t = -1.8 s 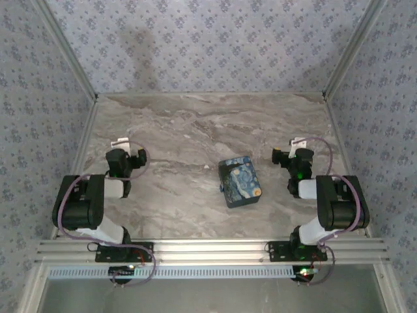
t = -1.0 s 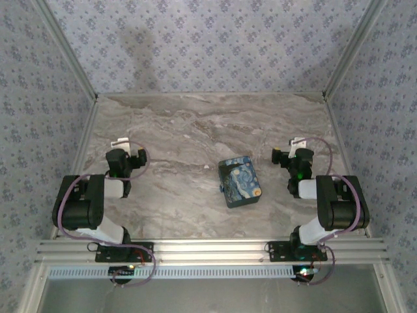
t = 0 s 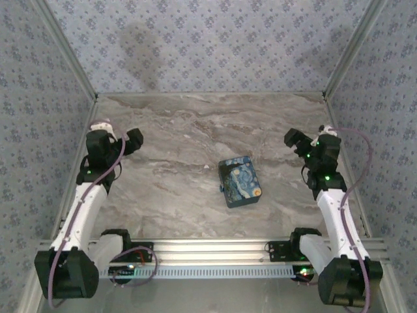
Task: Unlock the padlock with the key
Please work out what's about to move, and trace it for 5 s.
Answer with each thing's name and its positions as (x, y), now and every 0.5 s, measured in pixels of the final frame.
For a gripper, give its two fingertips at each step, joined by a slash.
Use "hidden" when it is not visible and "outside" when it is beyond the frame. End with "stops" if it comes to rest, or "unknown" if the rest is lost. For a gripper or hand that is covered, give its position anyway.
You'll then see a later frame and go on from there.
Starry Night tin box: (239, 182) (239, 182) (239, 182) (227, 183) (227, 183) (227, 183) (227, 185) (220, 179) (216, 171) (220, 162) (220, 162)
small blue padlock: (222, 188) (222, 188) (222, 188) (214, 196) (214, 196) (214, 196) (215, 200) (214, 195) (215, 188) (218, 179) (218, 179)
robot's left gripper: (115, 140)/(136, 131) (158, 164)/(176, 160) (177, 180)/(195, 178) (176, 181)/(194, 178) (187, 170)/(205, 168) (206, 159)/(222, 158) (207, 171)/(222, 170) (195, 177)/(209, 175) (195, 170)/(208, 168) (198, 161)/(210, 158) (192, 160)/(206, 156)
robot's right gripper: (291, 132)/(310, 144) (268, 152)/(282, 163) (244, 159)/(256, 166) (219, 156)/(232, 159) (235, 161)/(250, 164) (247, 189)/(261, 195) (241, 186)/(252, 193) (230, 175)/(240, 180) (228, 157)/(237, 161) (230, 151)/(240, 156) (234, 151)/(246, 156)

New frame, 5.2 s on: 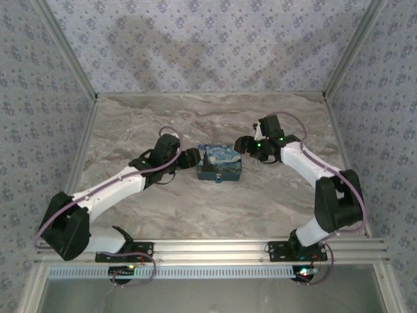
small silver key: hidden hidden hidden hidden hidden hidden hidden (221, 154) (230, 160) (235, 160) (236, 160)
robot's left gripper: (183, 158)/(197, 155) (172, 152)/(184, 148) (174, 151)/(185, 150) (175, 153)/(182, 153) (178, 153)/(179, 153) (177, 153)/(177, 153) (198, 148)/(198, 148) (220, 152)/(220, 152) (228, 159)/(228, 159) (233, 160)/(233, 160) (235, 159)/(235, 159)
robot's right gripper: (236, 148)/(249, 153) (234, 167)/(245, 166) (228, 180)/(239, 176) (229, 181)/(241, 178) (230, 183)/(242, 179) (232, 184)/(244, 180) (237, 176)/(250, 174) (246, 159)/(253, 160) (244, 151)/(247, 151) (239, 151)/(241, 150) (237, 152)/(239, 151)

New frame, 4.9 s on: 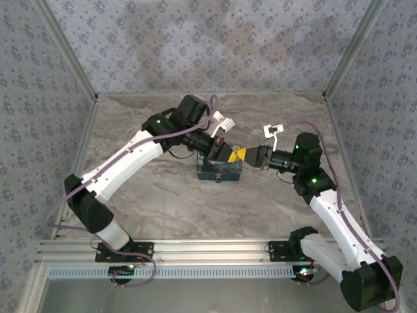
small silver key: (236, 160) (236, 160) (237, 160) (241, 156) (240, 140) (239, 139) (238, 138) (238, 138) (237, 140) (230, 151) (227, 160)
robot's left gripper: (234, 159)/(234, 159) (235, 158)/(235, 158) (230, 156)/(232, 157) (210, 151)/(219, 151) (214, 151)/(223, 150) (227, 141)/(231, 141) (232, 141)/(236, 141) (234, 140)/(236, 140) (234, 142)/(234, 142) (222, 143)/(222, 143) (222, 160)/(222, 160)
robot's right gripper: (238, 152)/(240, 152) (236, 152)/(237, 152) (238, 153)/(238, 153) (243, 149)/(243, 149) (244, 134)/(244, 134) (242, 133)/(242, 133) (242, 132)/(242, 132) (241, 132)/(241, 132) (242, 135)/(243, 136) (258, 149)/(264, 152) (247, 155)/(251, 157)

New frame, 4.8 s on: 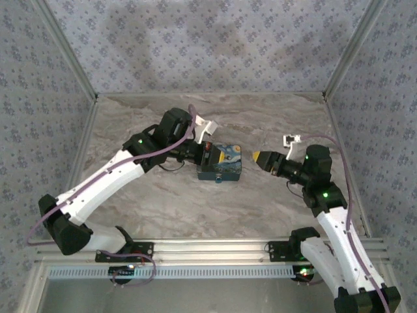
small silver key: (225, 159) (230, 161) (233, 163) stops
robot's left gripper: (222, 157)/(222, 157) (227, 162)/(227, 162) (229, 164)/(229, 164) (229, 163)/(229, 163) (229, 163)/(229, 163) (228, 158)/(232, 159) (232, 160)/(235, 161) stops
robot's right gripper: (254, 155)/(260, 157) (243, 157)/(245, 157) (235, 163)/(237, 162) (233, 165)/(235, 164) (234, 167)/(234, 166) (236, 166)/(236, 166) (236, 165)/(236, 165) (236, 164)/(236, 164) (237, 162)/(240, 159) (236, 162)/(238, 160) (235, 165)/(237, 163)

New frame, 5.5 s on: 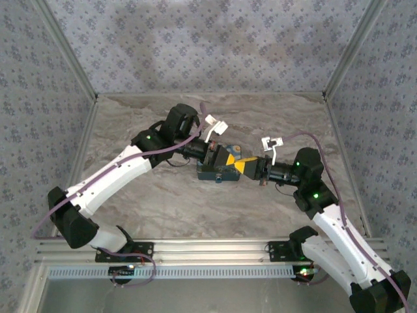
small silver key: (234, 164) (235, 165) (239, 159) (246, 151) (251, 147) hidden hidden hidden hidden hidden hidden
robot's left gripper: (233, 161)/(233, 161) (234, 159)/(234, 159) (206, 160)/(214, 161) (198, 191)/(208, 191) (206, 185)/(218, 186) (203, 173)/(215, 172) (195, 173)/(213, 173) (197, 183)/(216, 187) (204, 181)/(222, 185) (211, 176)/(230, 182) (219, 178)/(234, 185)
robot's right gripper: (236, 164)/(236, 164) (236, 164)/(236, 164) (243, 163)/(243, 163) (249, 149)/(249, 149) (249, 135)/(249, 135) (240, 136)/(240, 136) (235, 143)/(236, 143) (245, 137)/(245, 137) (248, 145)/(248, 145) (245, 148)/(245, 148) (243, 148)/(243, 148)

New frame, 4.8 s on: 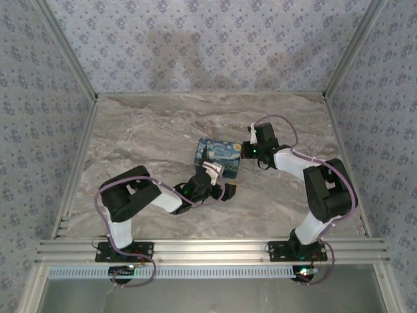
robot's left gripper: (219, 177)/(235, 184) (216, 176)/(228, 181) (217, 177)/(227, 181) (221, 179)/(231, 183) (220, 179)/(231, 183) (221, 179)/(231, 182) (216, 179)/(224, 181) (216, 180)/(221, 181) (215, 181)/(217, 181) (214, 181)/(215, 181) (216, 173)/(216, 173)
robot's right gripper: (243, 148)/(243, 148) (242, 149)/(242, 149) (242, 149)/(242, 149) (242, 149)/(242, 149) (240, 150)/(241, 150) (239, 150)/(240, 150) (239, 152)/(239, 152) (239, 152)/(239, 152) (239, 152)/(239, 152) (241, 150)/(241, 150) (253, 145)/(253, 145)

